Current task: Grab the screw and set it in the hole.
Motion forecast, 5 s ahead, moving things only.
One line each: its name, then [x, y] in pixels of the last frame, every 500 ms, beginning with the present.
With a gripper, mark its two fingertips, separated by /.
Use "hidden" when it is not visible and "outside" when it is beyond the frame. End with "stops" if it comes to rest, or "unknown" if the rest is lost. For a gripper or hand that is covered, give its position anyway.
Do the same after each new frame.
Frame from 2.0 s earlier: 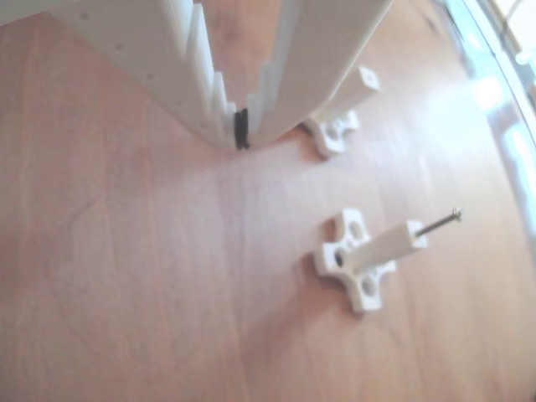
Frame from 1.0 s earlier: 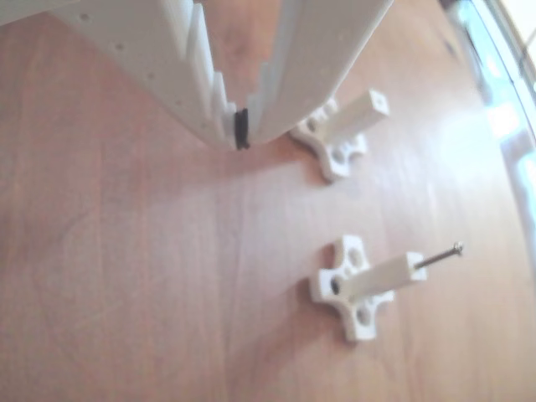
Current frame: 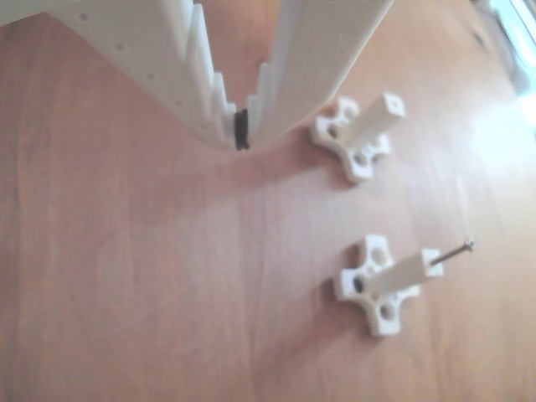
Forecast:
silver screw: [451, 255] [406, 255] [388, 253] [313, 227] [296, 194] [268, 188] [264, 182] [275, 177] [274, 169] [273, 162] [272, 155]
white gripper: [239, 143]/[245, 142] [239, 144]/[245, 143] [242, 147]/[258, 147] [241, 147]/[281, 147] [242, 145]/[287, 147] [242, 145]/[281, 147] [242, 145]/[291, 147] [242, 144]/[300, 146] stops

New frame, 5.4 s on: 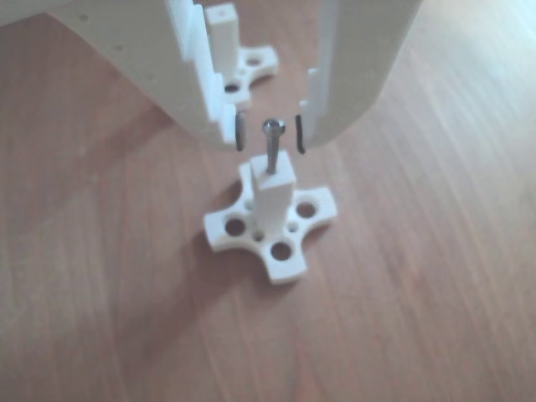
silver screw: [272, 149] [265, 145] [258, 140] [253, 139] stops
white gripper: [242, 143]/[301, 146] [242, 144]/[292, 146] [242, 144]/[283, 146] [242, 144]/[271, 145] [241, 145]/[257, 144] stops

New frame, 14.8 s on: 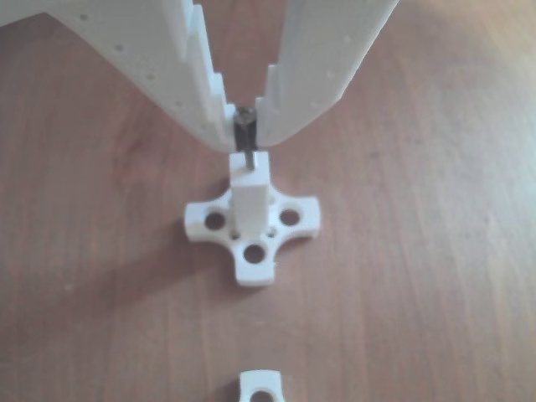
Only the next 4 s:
silver screw: [248, 139] [248, 139] [248, 139] [257, 137] [289, 83] hidden hidden hidden [376, 134]
white gripper: [241, 143]/[254, 142] [241, 144]/[254, 143] [241, 145]/[254, 144] [242, 143]/[299, 144] [242, 143]/[375, 144] [241, 143]/[275, 143] [240, 143]/[247, 142] stops

